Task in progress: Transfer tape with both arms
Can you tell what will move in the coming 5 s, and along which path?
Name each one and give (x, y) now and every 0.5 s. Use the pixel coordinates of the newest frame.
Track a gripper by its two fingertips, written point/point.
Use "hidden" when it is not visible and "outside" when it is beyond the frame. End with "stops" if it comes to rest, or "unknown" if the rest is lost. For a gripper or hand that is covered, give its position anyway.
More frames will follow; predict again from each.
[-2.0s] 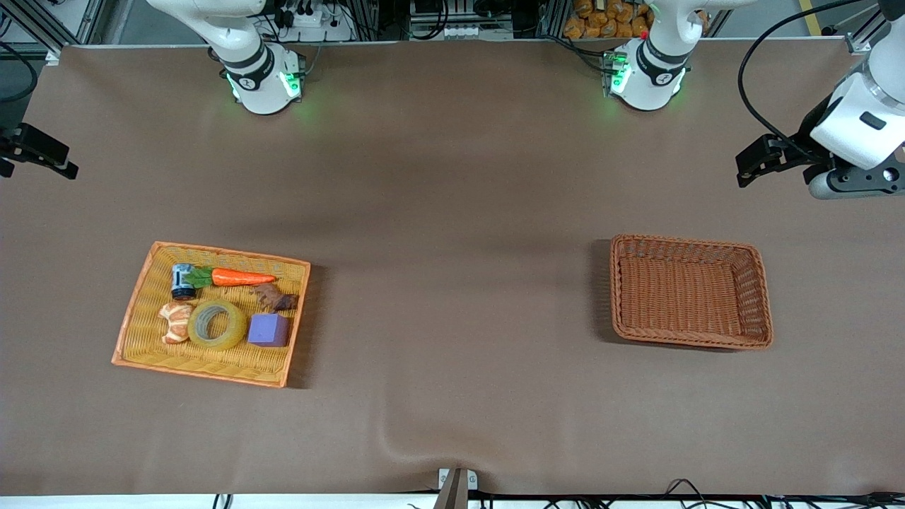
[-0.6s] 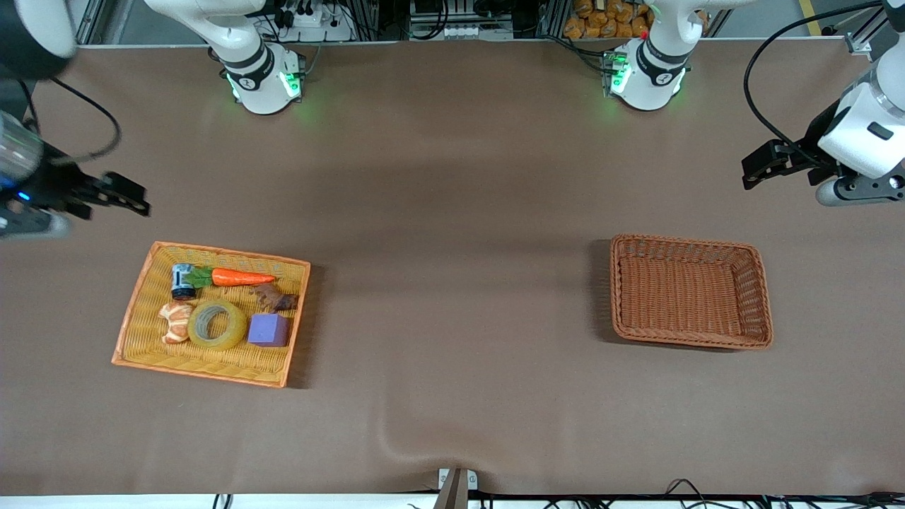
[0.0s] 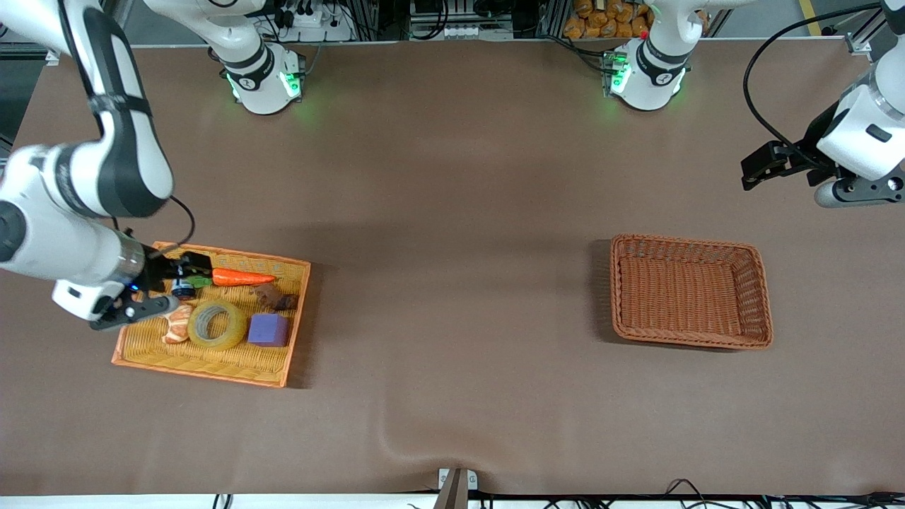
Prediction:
yellow tape roll: (218, 325) (218, 325) (218, 325) (202, 325) (267, 302) (403, 286) (458, 273) stops
robot's left gripper: (747, 185)/(806, 181) (745, 186)/(804, 184) (740, 190)/(798, 187) (740, 190)/(798, 187) (741, 190)/(800, 187) (735, 197)/(793, 194) (733, 199)/(790, 197) (732, 199)/(789, 197) (717, 199)/(774, 198) (688, 208)/(744, 210) (591, 234)/(640, 234)
robot's right gripper: (164, 287)/(208, 274) (199, 320)/(237, 304) (218, 324)/(240, 313) (218, 317)/(226, 312) (270, 285)/(280, 281) (420, 274)/(430, 271) (478, 266)/(488, 264) (455, 267)/(492, 260) (329, 261)/(377, 261) (150, 207)/(203, 206) (32, 174)/(91, 173)

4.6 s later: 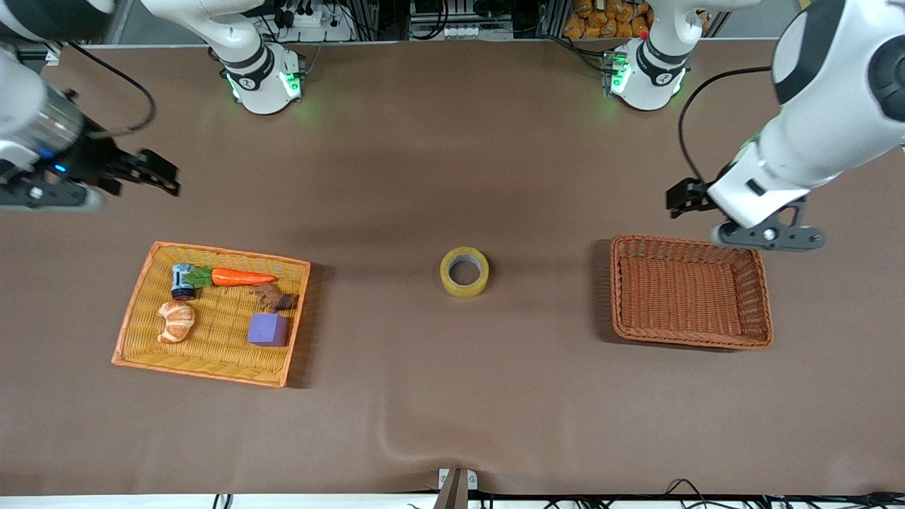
yellow tape roll: (464, 271) (464, 271) (464, 271) (464, 271) (464, 271) (490, 280) (533, 295) (605, 294) (670, 284) (683, 283) (687, 287)
robot's left gripper: (673, 214)/(728, 217) (564, 237)/(612, 235) (493, 247)/(535, 242) (471, 265)/(509, 260) (471, 268)/(504, 264) (478, 269)/(488, 268) (506, 288)/(515, 287) (645, 294)/(655, 293) (688, 284)/(697, 284) (695, 282)/(704, 282) (703, 287)/(714, 287)
robot's right gripper: (120, 189)/(174, 190) (15, 173)/(75, 172) (7, 171)/(66, 171) (14, 172)/(72, 171) (23, 174)/(81, 171) stops

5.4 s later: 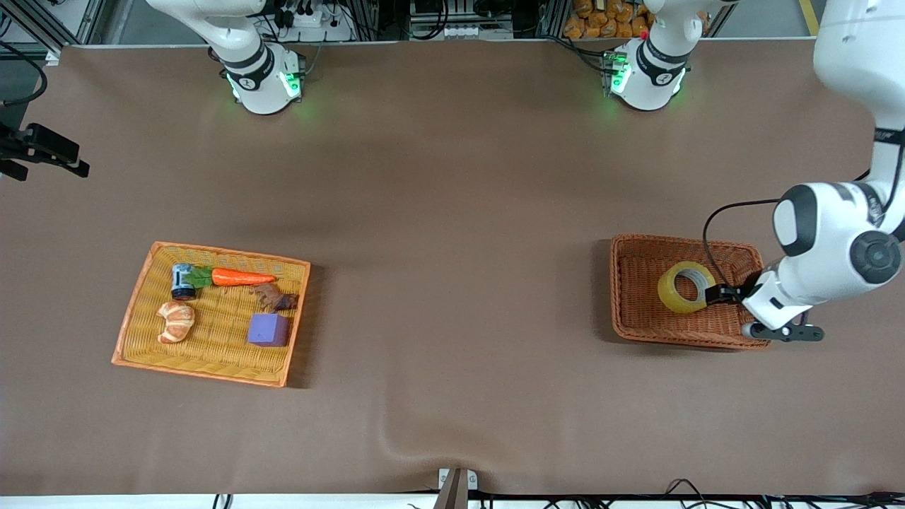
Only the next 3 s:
robot's left gripper: (711, 301)/(746, 303) (747, 280)/(800, 285) (774, 230)/(835, 230) (781, 218)/(843, 218) (779, 207)/(841, 206) (779, 201)/(840, 199) (770, 190)/(830, 189)

